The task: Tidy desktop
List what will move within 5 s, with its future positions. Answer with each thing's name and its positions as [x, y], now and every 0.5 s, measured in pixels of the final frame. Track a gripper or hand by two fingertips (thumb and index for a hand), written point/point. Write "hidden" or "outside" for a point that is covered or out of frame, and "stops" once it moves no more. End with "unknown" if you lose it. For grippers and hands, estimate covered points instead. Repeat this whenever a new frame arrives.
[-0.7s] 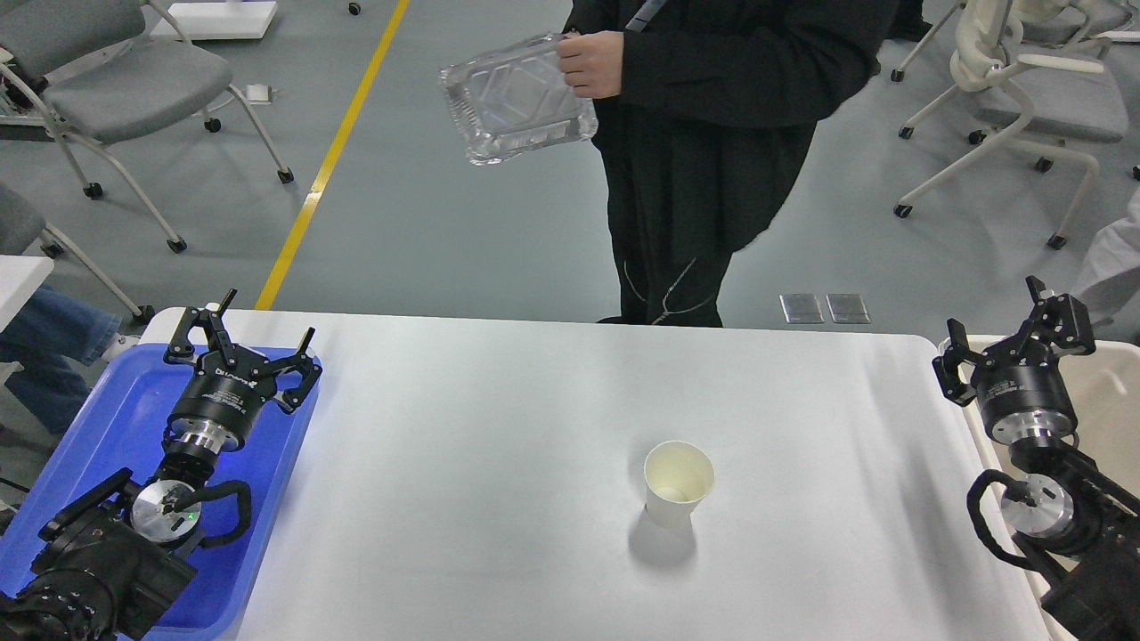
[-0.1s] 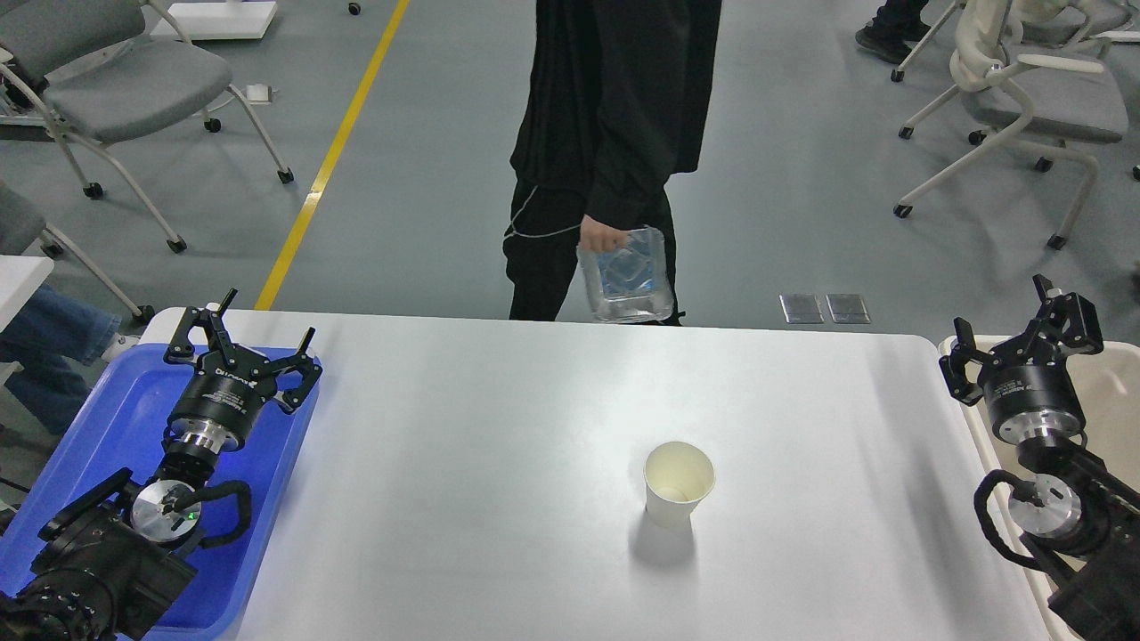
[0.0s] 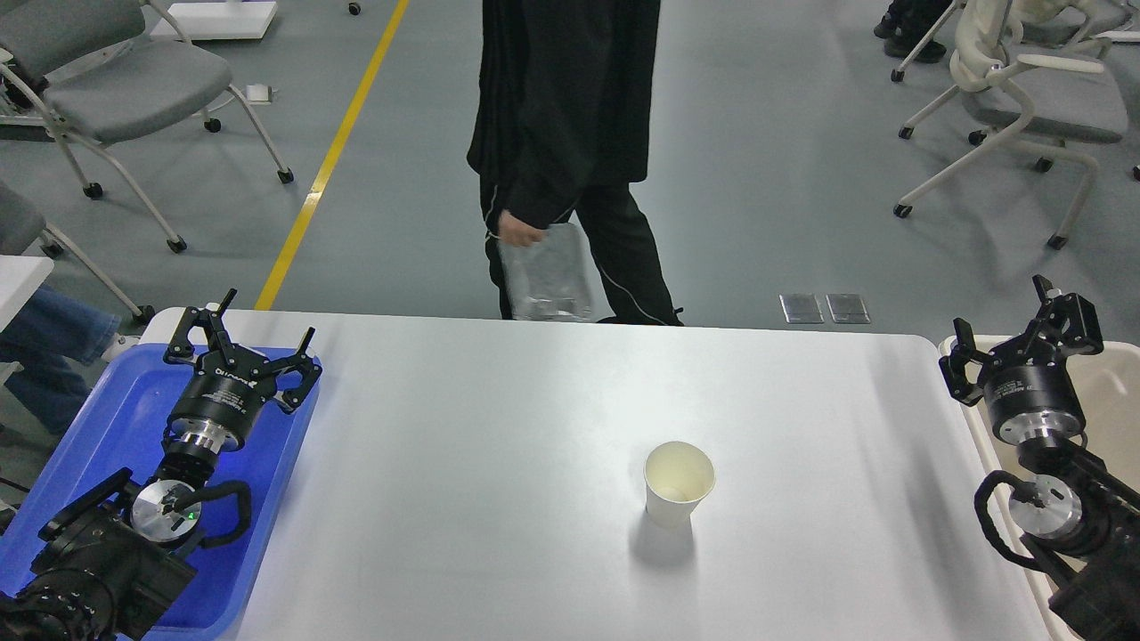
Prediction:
white paper cup: [677, 483] [677, 483] [677, 483] [677, 483] [677, 483] [677, 483] [677, 483] [677, 483] [676, 472] [663, 432] [656, 290]
silver foil tray: [545, 271] [469, 252] [394, 234] [351, 223] hidden [78, 2] [79, 2] [80, 3] [70, 3] stops
human hand (tray carrier) on the right: [541, 231]/[527, 246] [452, 205]/[448, 218] [362, 179]/[368, 191] [317, 166]/[326, 176] outside outside outside outside outside outside outside
bystander's hand: outside outside outside outside outside outside outside [997, 41]/[989, 55] [979, 41]/[968, 55] [935, 65]/[924, 75] [874, 85]/[869, 94]
robot's right gripper: [1047, 276]/[972, 313] [1058, 274]/[982, 312] [1049, 251]/[982, 297] [955, 166]/[934, 228] [764, 213]/[806, 242] [679, 385]/[732, 367] [666, 459]/[715, 432] [677, 473]/[717, 454] [685, 461]/[685, 461] [668, 437]/[668, 437] [658, 306]/[658, 306]

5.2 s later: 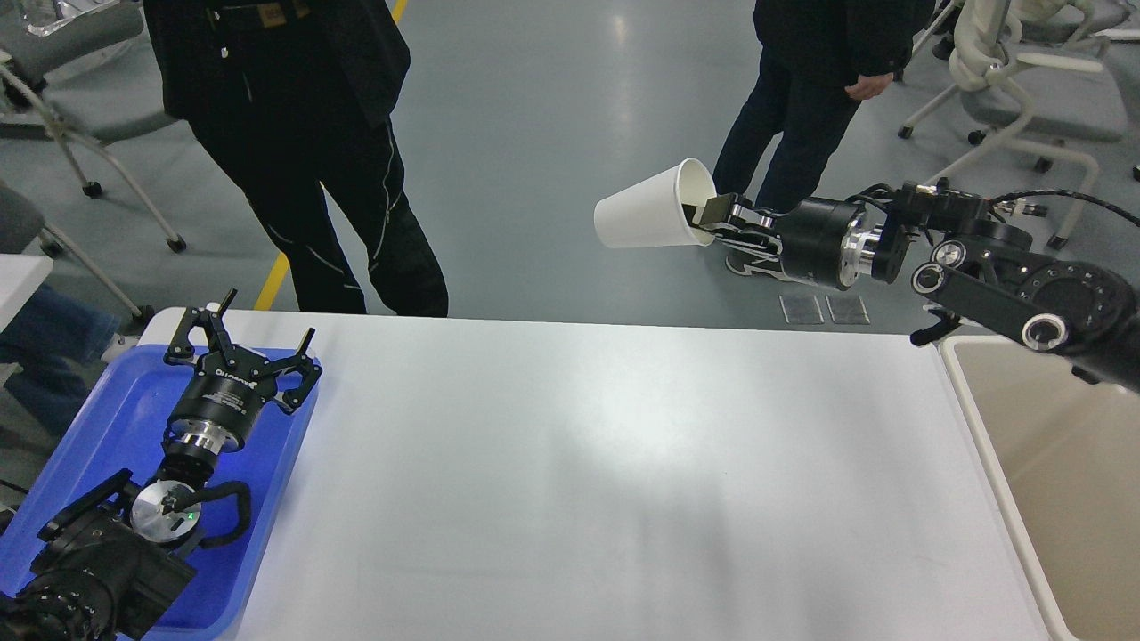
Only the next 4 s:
white paper cup: [657, 207] [823, 136] [1109, 205] [1130, 351] [1106, 475] [1067, 513] hidden hidden hidden
bystander's hand: [850, 87]/[850, 96] [799, 68]/[809, 79] [779, 61]/[789, 71] [807, 82]/[810, 92] [824, 85]/[822, 96] [779, 54]/[775, 64] [778, 45]/[774, 57] [775, 43]/[771, 56] [761, 36]/[759, 48]
robot's right gripper: [666, 226]/[666, 226] [803, 138]/[803, 138] outside outside outside [1105, 468]/[1136, 539] [1034, 331]/[1040, 396] [1014, 113]/[967, 185] [976, 146]/[917, 204]

